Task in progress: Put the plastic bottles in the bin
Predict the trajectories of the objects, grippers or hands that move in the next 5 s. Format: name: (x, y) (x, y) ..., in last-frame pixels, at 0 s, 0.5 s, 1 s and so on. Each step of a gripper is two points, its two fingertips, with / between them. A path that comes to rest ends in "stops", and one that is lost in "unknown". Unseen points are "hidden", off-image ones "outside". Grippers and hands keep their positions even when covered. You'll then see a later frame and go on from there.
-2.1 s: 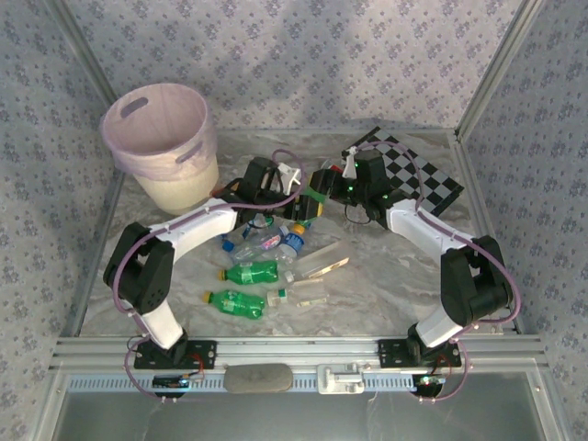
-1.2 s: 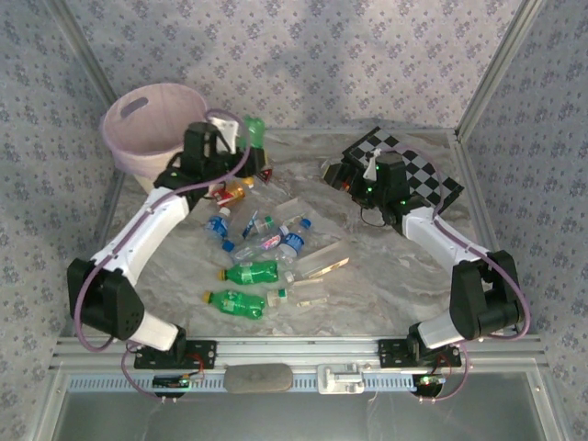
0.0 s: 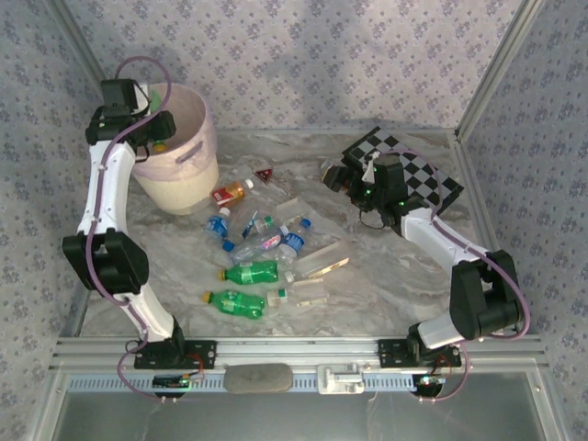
green bottle with yellow cap: (156, 118) (166, 146) stops
tall clear square bottle: (321, 262) (321, 262) (321, 262) (321, 262) (321, 262) (321, 262) (322, 261) (323, 261) (325, 253) (330, 214) (323, 196)
robot's left gripper: (146, 128)/(167, 124) (142, 136)/(173, 129) (160, 116)/(195, 112) (247, 148)/(278, 154) (270, 197)/(299, 201) (261, 194)/(291, 197) (248, 198)/(280, 201) (246, 199)/(277, 202) (245, 199)/(277, 201) (262, 200)/(290, 204) (298, 199)/(319, 204)
robot's right gripper: (326, 177)/(346, 192) (328, 178)/(349, 192) (329, 179)/(351, 193) (335, 190)/(357, 206) (336, 224)/(360, 242) (333, 243)/(356, 263) (326, 244)/(348, 264) (330, 247)/(346, 263) (333, 233)/(346, 249) (340, 193)/(353, 205) (326, 178)/(339, 185)

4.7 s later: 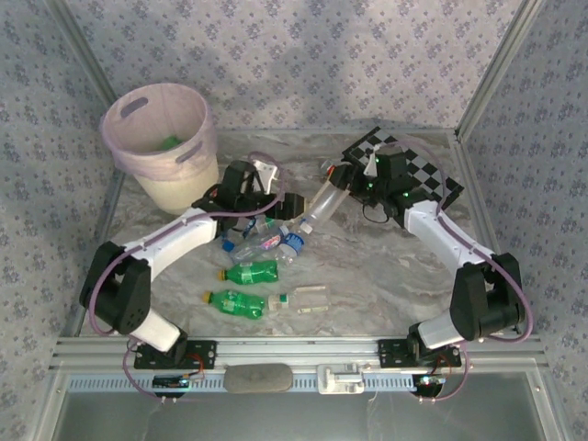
tall clear square bottle: (327, 198) (321, 195) (321, 195) (312, 195) (259, 154) (197, 102) (177, 108) (167, 128) (161, 140) hidden hidden
robot's left gripper: (280, 198)/(304, 203) (307, 201)/(327, 207) (313, 208)/(325, 211) (306, 207)/(318, 209) (271, 170)/(285, 172) (197, 112)/(217, 115) (124, 118)/(145, 114) (127, 130)/(153, 123) (126, 125)/(160, 114) (193, 177)/(226, 175) (195, 235)/(224, 228)
robot's right gripper: (332, 177)/(346, 186) (322, 178)/(334, 184) (321, 179)/(331, 184) (318, 172)/(338, 184) (341, 167)/(360, 180) (337, 173)/(356, 188) (336, 174)/(354, 189) (336, 178)/(355, 193) (336, 180)/(355, 195) (331, 183)/(350, 197) (326, 187)/(346, 202)

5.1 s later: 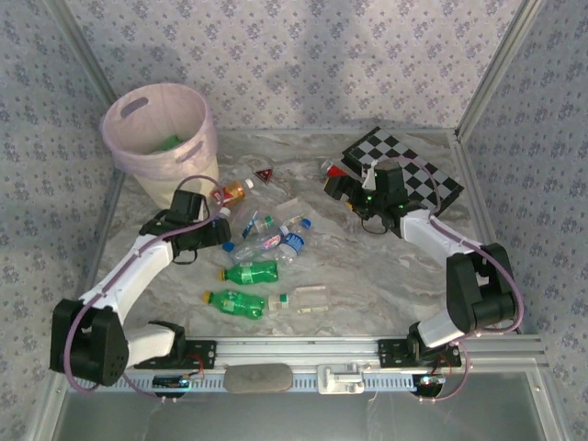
blue-label bottle with white cap: (216, 227) (217, 229) (213, 229) (211, 228) (217, 220) (229, 179) (196, 126) hidden hidden hidden hidden
robot's left gripper: (195, 238)/(223, 232) (197, 238)/(223, 233) (197, 234)/(221, 230) (202, 236)/(221, 232) (206, 227)/(224, 225) (222, 194)/(239, 193) (198, 125)/(218, 125) (140, 123)/(160, 119) (145, 134)/(170, 129) (144, 131)/(176, 125) (184, 129)/(219, 126)

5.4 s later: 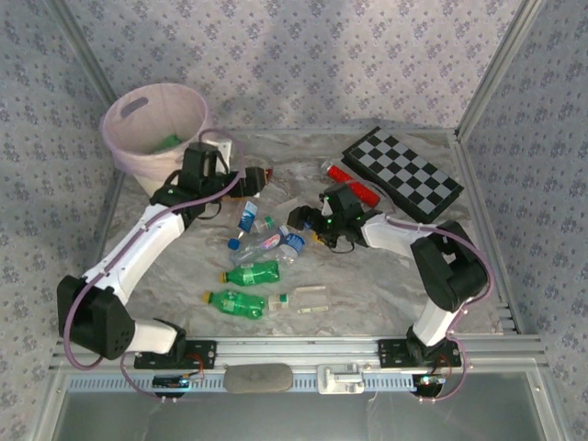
blue-label bottle with blue cap: (292, 243) (295, 243) (297, 243) (304, 232) (311, 218) (315, 207) (314, 206) (308, 204) (287, 188) (251, 160) (209, 141)
robot's left gripper: (230, 176)/(260, 175) (236, 201)/(263, 195) (234, 203)/(261, 196) (235, 204)/(262, 197) (264, 210)/(288, 207) (295, 216)/(318, 218) (301, 219)/(320, 221) (307, 220)/(319, 222) (278, 211)/(292, 211) (237, 157)/(254, 158) (152, 127)/(173, 123)
robot's right gripper: (290, 223)/(312, 236) (293, 231)/(314, 245) (293, 230)/(309, 242) (296, 230)/(308, 240) (311, 202)/(322, 211) (314, 194)/(324, 202) (313, 194)/(323, 202) (311, 193)/(324, 203) (327, 177)/(342, 190) (323, 184)/(342, 199) (320, 187)/(339, 203)

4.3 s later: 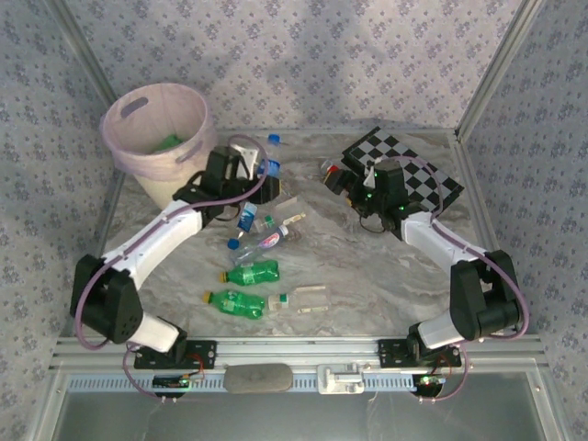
blue-label bottle with blue cap: (268, 167) (226, 149) (183, 130) (152, 117) (166, 123) (181, 129) stops
clear square bottle with green neck band: (302, 300) (302, 300) (302, 300) (302, 300) (302, 300) (302, 300) (302, 300) (302, 300) (302, 297) (300, 261) (298, 217)
robot's left gripper: (261, 184)/(277, 185) (188, 132)/(207, 131) (139, 130)/(159, 125) (141, 137)/(166, 129) (144, 134)/(177, 123) (213, 162)/(244, 159) (213, 184)/(243, 179) (205, 190)/(234, 183) (205, 190)/(234, 182) (208, 194)/(236, 186) (230, 188)/(253, 179)
robot's right gripper: (327, 181)/(346, 197) (320, 187)/(340, 203) (320, 190)/(340, 205) (323, 190)/(344, 205) (324, 196)/(347, 208) (286, 244)/(309, 230) (284, 309)/(292, 275) (298, 315)/(301, 281) (301, 311)/(302, 287) (298, 292)/(303, 275) (288, 227)/(303, 216)

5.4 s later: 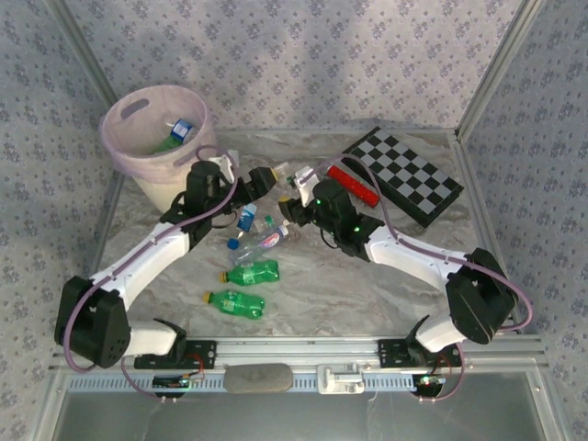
clear square bottle with green neck band: (295, 190) (295, 186) (292, 186) (275, 168) (258, 151) (218, 120) (145, 110) (141, 129) (151, 139) (164, 147) hidden
robot's left gripper: (256, 186)/(274, 175) (267, 181)/(285, 171) (275, 179)/(291, 172) (282, 176)/(290, 173) (268, 157)/(277, 155) (206, 84)/(220, 82) (126, 91)/(142, 87) (126, 117)/(141, 112) (121, 125)/(152, 115) (132, 116)/(170, 106) (205, 200)/(238, 195)
robot's right gripper: (282, 199)/(297, 190) (282, 194)/(296, 185) (276, 194)/(289, 185) (273, 200)/(285, 190) (269, 198)/(291, 180) (286, 198)/(311, 180) (296, 203)/(322, 186) (301, 203)/(329, 188) (305, 204)/(333, 190) (304, 206)/(332, 194) (306, 203)/(334, 196)

